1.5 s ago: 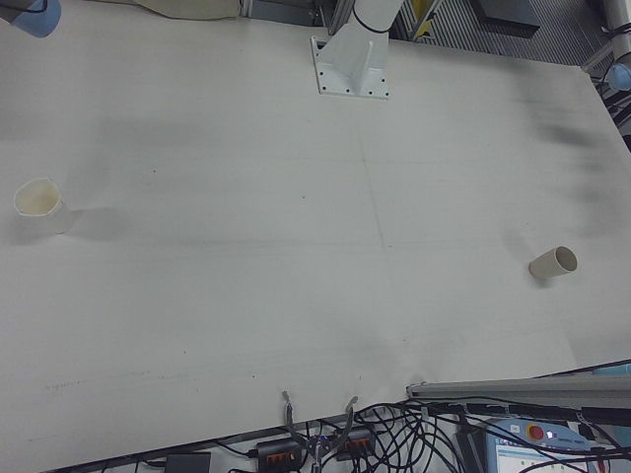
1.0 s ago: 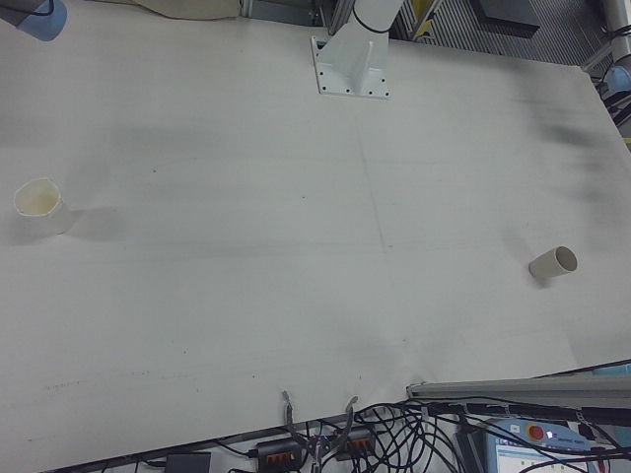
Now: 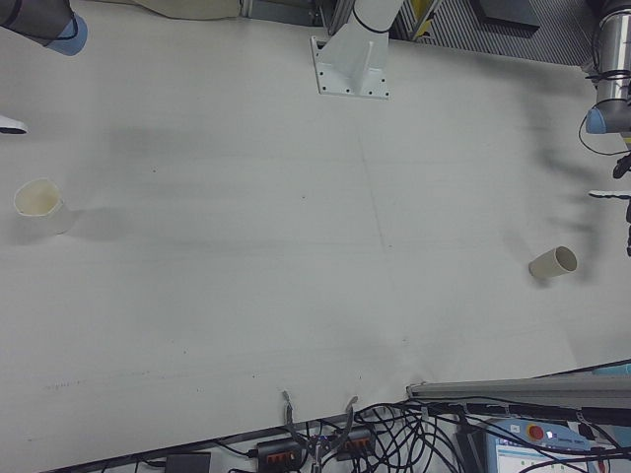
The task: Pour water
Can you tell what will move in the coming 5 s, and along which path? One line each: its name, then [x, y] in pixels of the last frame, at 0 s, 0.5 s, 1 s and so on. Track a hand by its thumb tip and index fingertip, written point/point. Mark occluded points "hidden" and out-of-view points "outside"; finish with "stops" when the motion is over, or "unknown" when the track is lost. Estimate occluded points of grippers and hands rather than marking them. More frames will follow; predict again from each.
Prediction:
left robot hand: [26, 129]/[0, 212] [37, 130]/[0, 214] [48, 131]/[0, 216] [53, 131]/[0, 217] [53, 130]/[0, 217] [50, 128]/[0, 215] [43, 122]/[0, 209] [37, 117]/[0, 204] [28, 128]/[0, 214] [18, 147]/[0, 232] [9, 166]/[0, 251]
right robot hand: [590, 193]/[629, 256] [579, 201]/[616, 270] [568, 208]/[601, 283] [556, 217]/[590, 292] [542, 227]/[582, 297] [534, 236]/[573, 295] [532, 243]/[563, 285] [531, 249]/[553, 275] [532, 249]/[550, 270] [535, 247]/[552, 266] [538, 244]/[554, 262]

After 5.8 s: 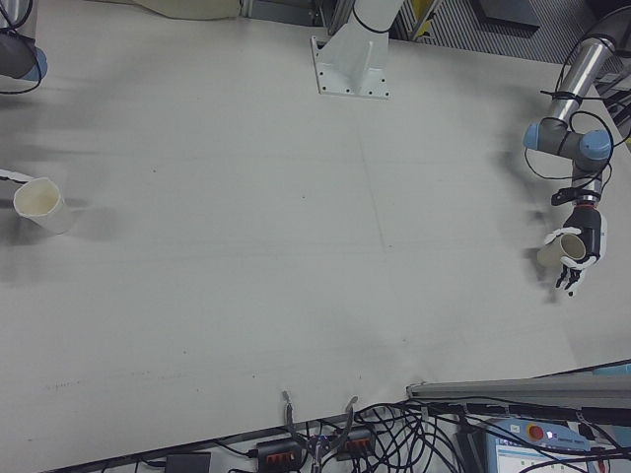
white stacked paper cup: [44, 206] [44, 206] [44, 206] [42, 206] [39, 205] [37, 205] hidden hidden [251, 95] [328, 143] [365, 173]
beige paper cup: [561, 250] [563, 249] [564, 248] [564, 247] [562, 246] [541, 242] [493, 233] [450, 216] [420, 197] [421, 195] [432, 193]
left robot hand: [42, 184]/[0, 264] [54, 189]/[14, 260] [66, 193]/[28, 255] [65, 194]/[39, 250] [59, 194]/[48, 244] [44, 183]/[42, 235] [18, 155]/[16, 221] [88, 106]/[129, 186] [217, 66]/[308, 154] [312, 119]/[371, 186] [369, 157]/[397, 204]
right robot hand: [545, 242]/[562, 259] [547, 241]/[564, 257] [549, 240]/[566, 256] [548, 239]/[565, 255] [545, 239]/[563, 254] [524, 234]/[540, 250] [476, 223]/[487, 241] [432, 204]/[438, 223] [399, 184]/[403, 203] [401, 181]/[405, 202] [412, 178]/[418, 201]

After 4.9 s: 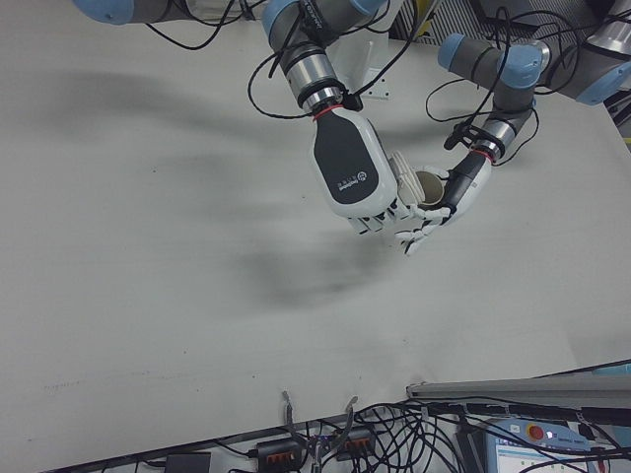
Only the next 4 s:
white stacked paper cup: [392, 183] [212, 114] [33, 46] [18, 132] [13, 228] [15, 256] [22, 248] [61, 275] [84, 290]
beige paper cup: [422, 192] [486, 196] [549, 201] [568, 213] [583, 226] [591, 232] [593, 234] [592, 237] [591, 239]
left robot hand: [392, 164]/[424, 214] [235, 121]/[245, 152] [78, 79]/[66, 90] [56, 156]/[48, 168] [42, 240]/[41, 254] [41, 261]/[23, 300] [47, 247]/[1, 323] [56, 225]/[0, 319] [61, 212]/[0, 317]
right robot hand: [402, 177]/[407, 201] [464, 180]/[477, 201] [527, 183]/[547, 200] [547, 198]/[567, 214] [565, 213]/[585, 229] [573, 221]/[592, 235] [576, 224]/[594, 237] [574, 228]/[591, 240] [573, 231]/[590, 242]

